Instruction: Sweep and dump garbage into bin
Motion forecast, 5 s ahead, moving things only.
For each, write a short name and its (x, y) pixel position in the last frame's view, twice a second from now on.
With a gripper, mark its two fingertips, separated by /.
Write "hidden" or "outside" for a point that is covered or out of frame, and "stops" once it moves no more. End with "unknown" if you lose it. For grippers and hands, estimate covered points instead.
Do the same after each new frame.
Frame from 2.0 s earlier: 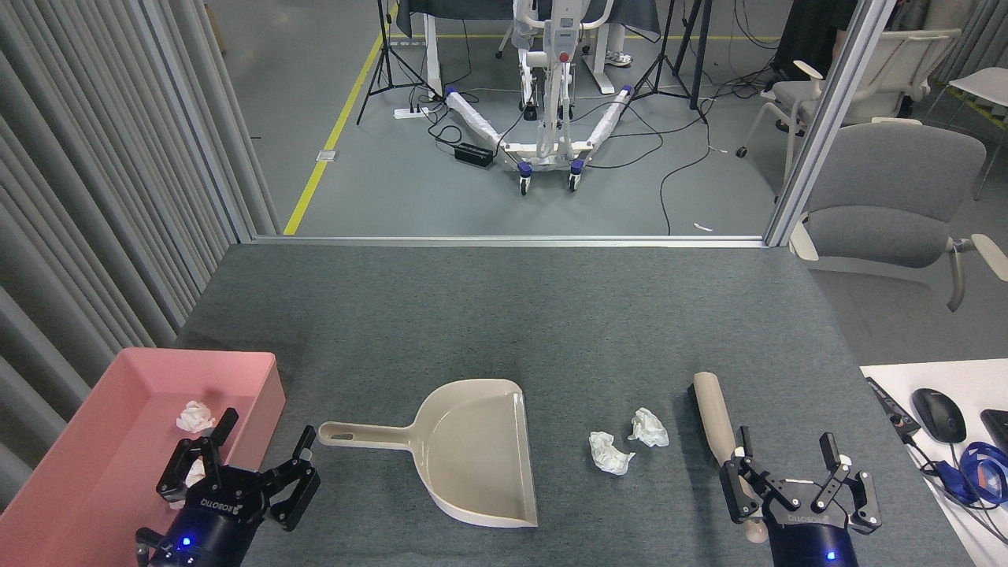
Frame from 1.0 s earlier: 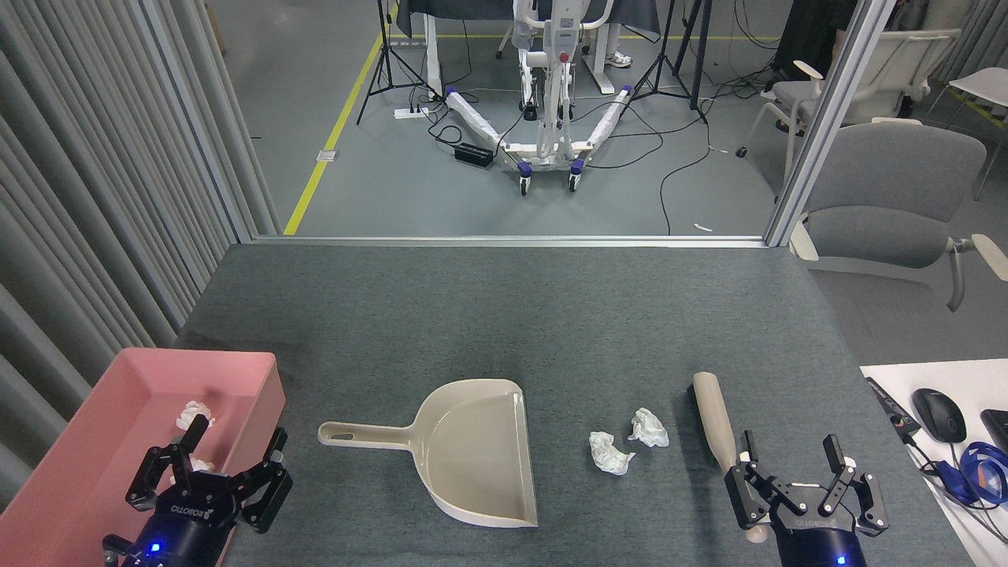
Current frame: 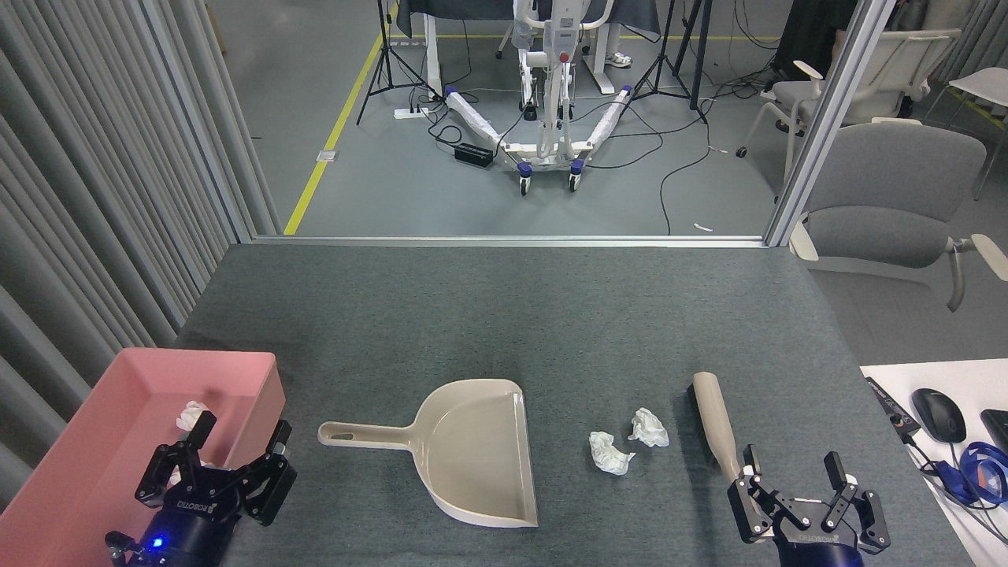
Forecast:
robot's left gripper: (205, 412)/(276, 418) (312, 425)/(359, 425) (331, 432)/(360, 415) (329, 450)/(352, 427) (330, 456)/(348, 428) (342, 456)/(360, 426) (348, 449)/(364, 420) (348, 441)/(362, 414) (339, 437)/(351, 410) (339, 431)/(348, 412) (337, 429)/(342, 416)
robot's right gripper: (832, 453)/(756, 447) (811, 449)/(737, 443) (800, 452)/(725, 450) (795, 469)/(721, 466) (790, 479)/(717, 475) (786, 502)/(715, 497) (781, 510)/(712, 505) (785, 512)/(716, 505) (788, 499)/(720, 493) (774, 490)/(729, 486) (754, 485)/(733, 484)

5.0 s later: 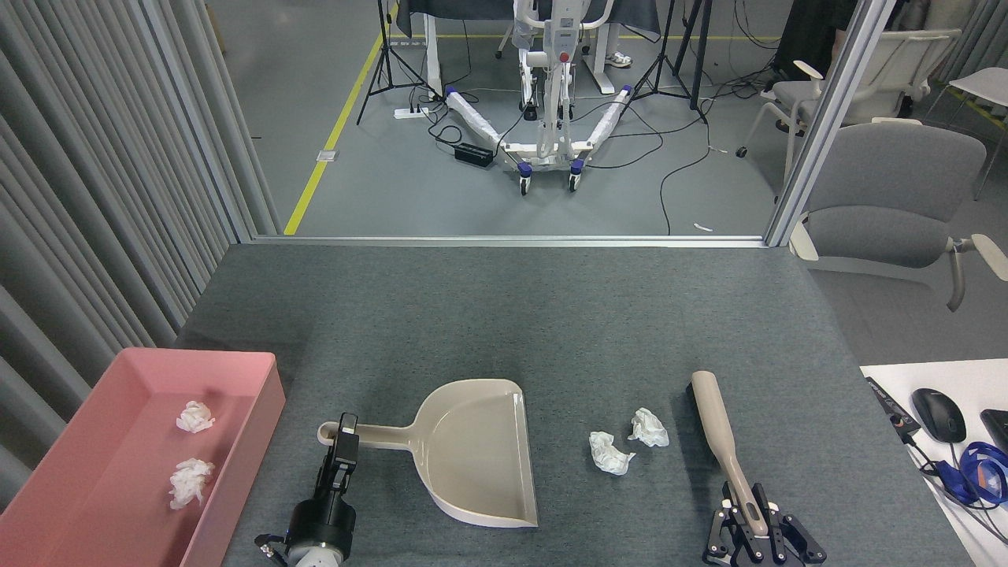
beige dustpan: (458, 450) (455, 450) (455, 450) (455, 450) (455, 450) (452, 449) (438, 441) (425, 407) (375, 374) (243, 365) (119, 391)
beige hand brush: (721, 444) (717, 444) (706, 458) (656, 472) (571, 476) (484, 477) (489, 468) (602, 425) (713, 440) (712, 457) (708, 458)
crumpled white paper ball: (610, 454) (610, 454) (609, 454) (595, 455) (527, 463) (442, 479) (428, 478) (422, 448) (370, 416) (242, 413) (118, 444)
crumpled white paper ball: (647, 428) (647, 428) (645, 428) (612, 429) (525, 434) (436, 449) (420, 443) (409, 417) (354, 387) (224, 383) (99, 410)
robot's left gripper: (336, 431)/(344, 415) (336, 421)/(336, 421) (337, 422)/(337, 422) (336, 423)/(336, 423) (339, 422)/(339, 422) (335, 418)/(335, 418) (320, 414)/(320, 414) (292, 410)/(292, 410) (234, 378)/(234, 378) (55, 399)/(54, 397) outside
robot's right gripper: (757, 485)/(734, 484) (742, 486)/(735, 486) (738, 501)/(735, 501) (686, 518)/(684, 518) (598, 519)/(596, 520) (512, 526)/(510, 527) (506, 520)/(504, 521) (640, 464)/(637, 464) (751, 489)/(747, 488) (742, 502)/(731, 501) (761, 514)/(704, 509)

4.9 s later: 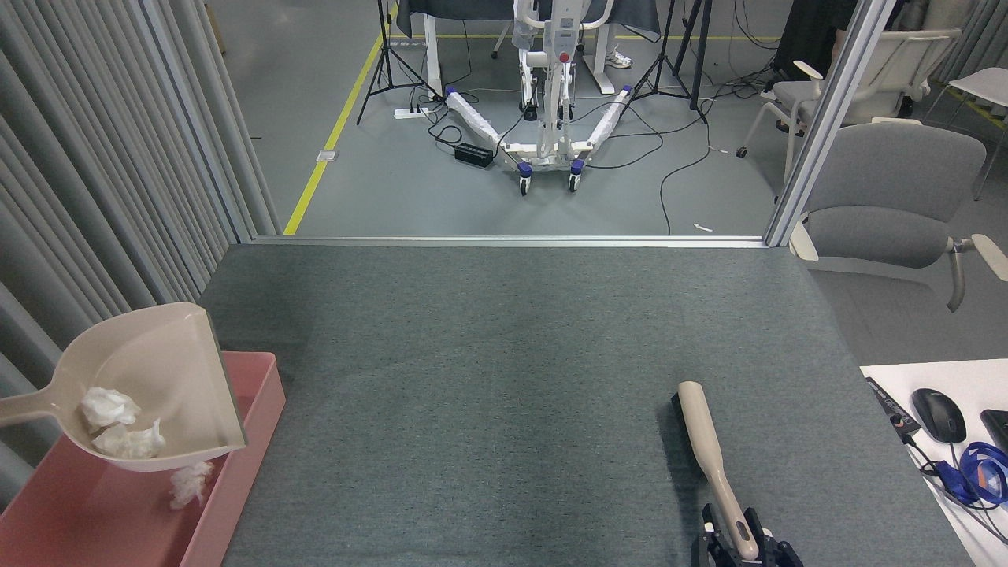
beige dustpan: (131, 389) (59, 400) (88, 385) (242, 343) (447, 417) (466, 444) (459, 443) (457, 445) (459, 450) stops
crumpled white paper ball: (129, 441) (63, 458) (202, 448) (237, 415) (244, 405) stops
crumpled white paper ball: (109, 408) (49, 422) (157, 453) (197, 443) stops
robot's left gripper: outside outside outside (79, 350)/(78, 349) (323, 393)/(323, 393) (336, 422)/(336, 421) (327, 430)/(326, 428) (330, 431)/(330, 426) (335, 429)/(336, 424) (333, 453)/(338, 416) (338, 472)/(345, 436)
robot's right gripper: (761, 514)/(705, 508) (769, 506)/(709, 500) (782, 486)/(717, 481) (796, 467)/(724, 462) (800, 466)/(728, 458) (794, 465)/(719, 462) (793, 468)/(717, 466) stops

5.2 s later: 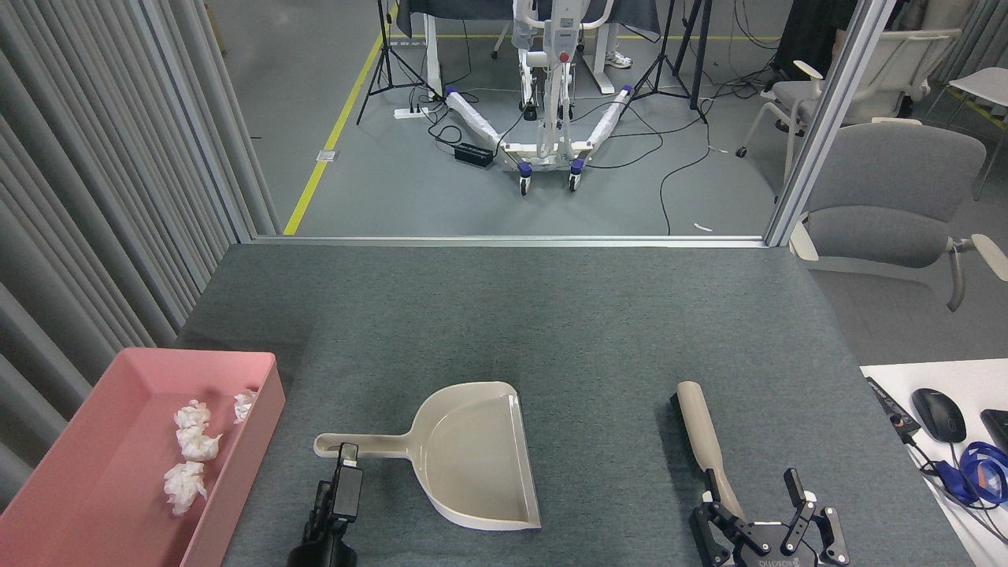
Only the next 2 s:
robot's left gripper: (324, 483)/(342, 446) (326, 430)/(391, 438) (268, 413)/(338, 434) (240, 435)/(313, 450) (250, 406)/(323, 422)

